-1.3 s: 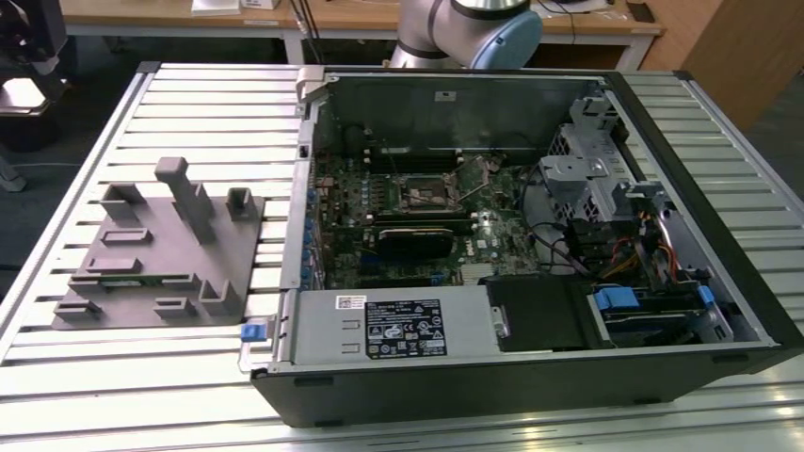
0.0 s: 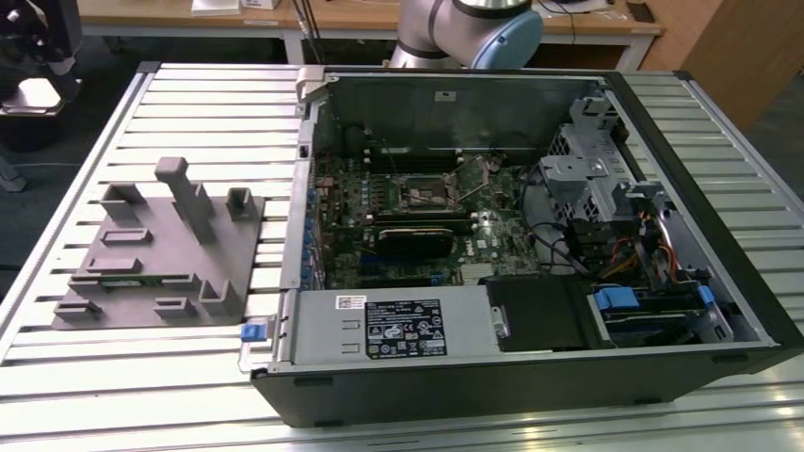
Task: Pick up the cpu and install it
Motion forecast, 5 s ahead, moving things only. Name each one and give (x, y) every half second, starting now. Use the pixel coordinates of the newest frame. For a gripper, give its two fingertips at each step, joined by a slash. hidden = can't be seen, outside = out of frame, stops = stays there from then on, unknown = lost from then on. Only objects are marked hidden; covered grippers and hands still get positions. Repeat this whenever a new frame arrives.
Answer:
silver square CPU chip: (34, 97) (40, 97) (45, 97) (51, 97) (57, 97) (60, 97) (63, 97) (67, 97) (70, 97) (73, 97) (77, 97)
gripper: (76, 106)/(24, 106) (82, 106)/(30, 106) (88, 106)/(36, 106) (93, 106)/(41, 106) (97, 106)/(46, 106) (100, 106)/(49, 106) (104, 106)/(52, 106) (106, 106)/(55, 106) (108, 106)/(56, 106) (110, 106)/(59, 106) (115, 106)/(64, 106)

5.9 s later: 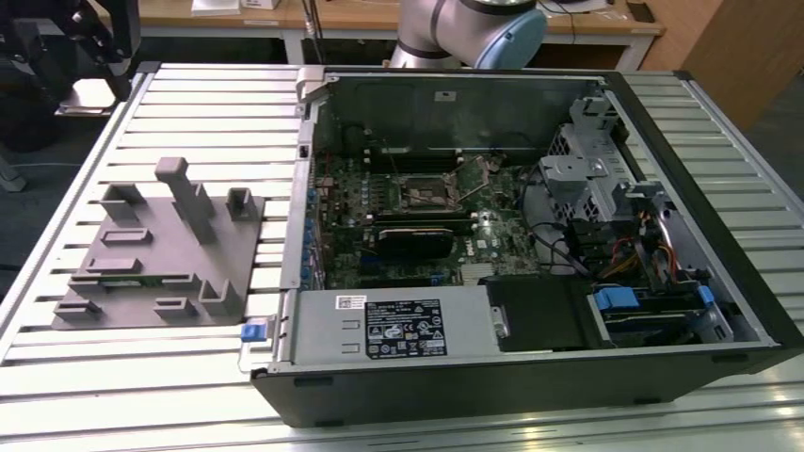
silver square CPU chip: (88, 97) (94, 97) (101, 97) (108, 97) (115, 97) (122, 97) (129, 97) (136, 97) (145, 97) (153, 97) (160, 97)
gripper: (127, 106)/(76, 106) (132, 106)/(81, 106) (138, 106)/(87, 106) (145, 106)/(95, 106) (152, 106)/(101, 106) (158, 106)/(108, 106) (165, 106)/(115, 106) (172, 106)/(122, 106) (179, 106)/(129, 106) (186, 106)/(137, 106) (193, 106)/(143, 106)

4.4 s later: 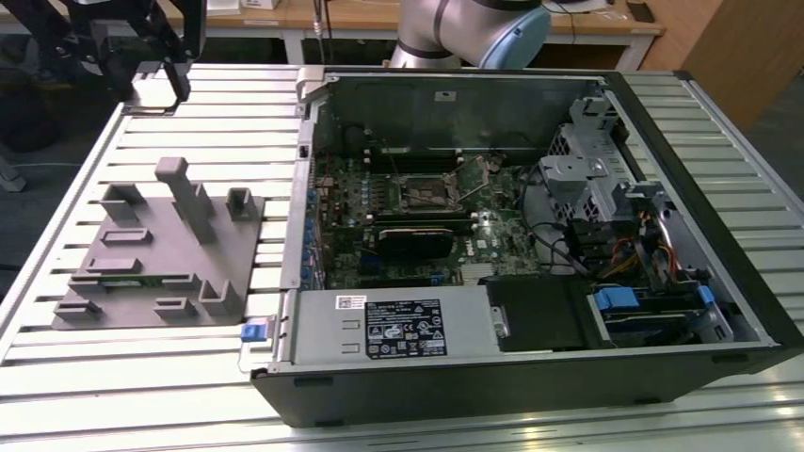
silver square CPU chip: (152, 97) (159, 97) (166, 97) (173, 97) (180, 97) (187, 97) (195, 97) (202, 97) (208, 97) (215, 97) (222, 97)
gripper: (185, 106)/(135, 106) (192, 106)/(142, 106) (198, 106)/(149, 106) (204, 106)/(155, 106) (211, 106)/(162, 106) (218, 106)/(169, 106) (225, 106)/(177, 105) (233, 106)/(184, 105) (239, 106)/(191, 105) (246, 106)/(198, 105) (252, 106)/(204, 105)

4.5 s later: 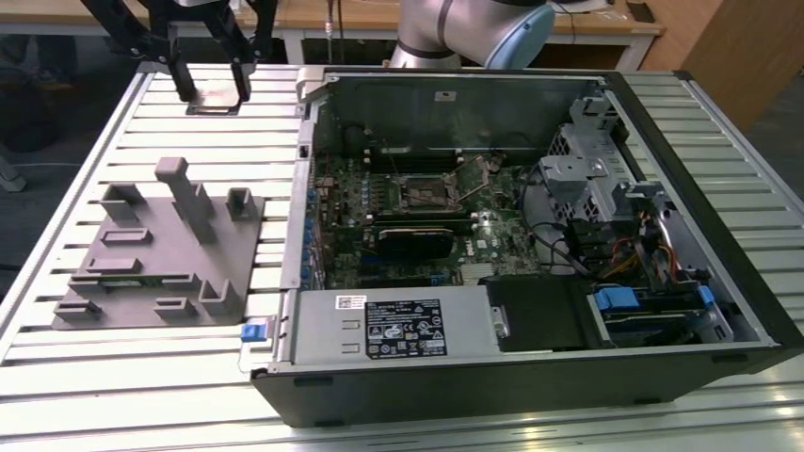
silver square CPU chip: (215, 97) (222, 97) (229, 97) (236, 97) (244, 97) (251, 97) (258, 97) (266, 97) (275, 97) (286, 97) (299, 96)
gripper: (246, 106)/(198, 105) (252, 106)/(204, 105) (259, 105)/(211, 105) (265, 105)/(217, 105) (272, 105)/(224, 105) (278, 105)/(231, 105) (285, 105)/(237, 105) (292, 105)/(245, 105) (302, 105)/(255, 105) (314, 105)/(268, 105) (327, 105)/(281, 105)

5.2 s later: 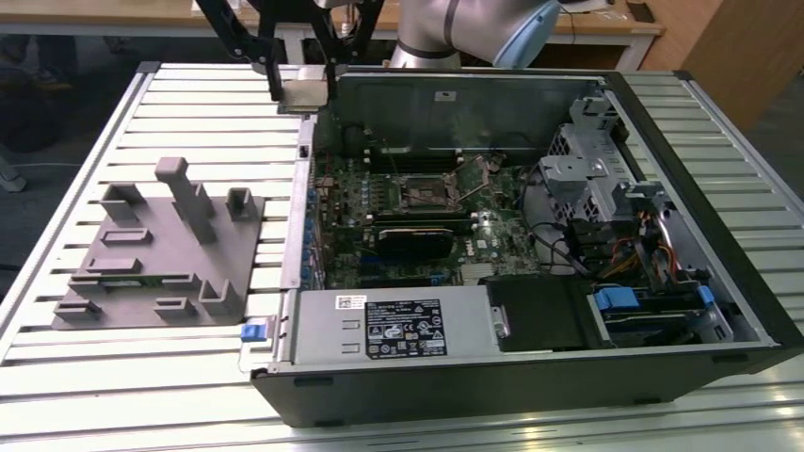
silver square CPU chip: (304, 95) (313, 95) (321, 95) (330, 95) (338, 94) (349, 94) (360, 94) (370, 93) (378, 92) (388, 91) (400, 90)
gripper: (330, 105)/(284, 105) (338, 104)/(292, 104) (345, 104)/(300, 104) (353, 104)/(307, 104) (363, 104)/(317, 104) (371, 103)/(326, 103) (383, 103)/(338, 103) (393, 103)/(348, 103) (401, 102)/(357, 102) (410, 100)/(366, 100) (422, 99)/(378, 99)

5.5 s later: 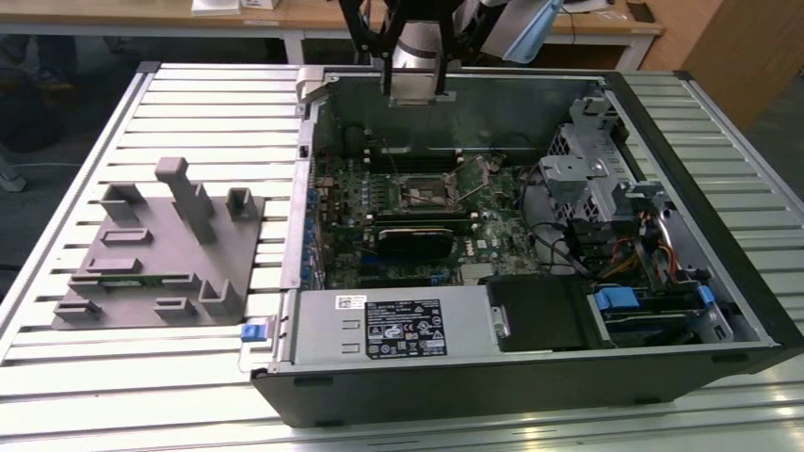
silver square CPU chip: (413, 88) (421, 87) (429, 86) (436, 85) (443, 84) (448, 83) (451, 82) (451, 85) (451, 88) stops
gripper: (432, 98)/(389, 98) (438, 98)/(396, 97) (447, 96)/(404, 96) (454, 94)/(412, 94) (461, 93)/(419, 93) (466, 90)/(426, 90) (468, 88)/(428, 88) (469, 90)/(429, 89) (468, 95)/(429, 95) stops

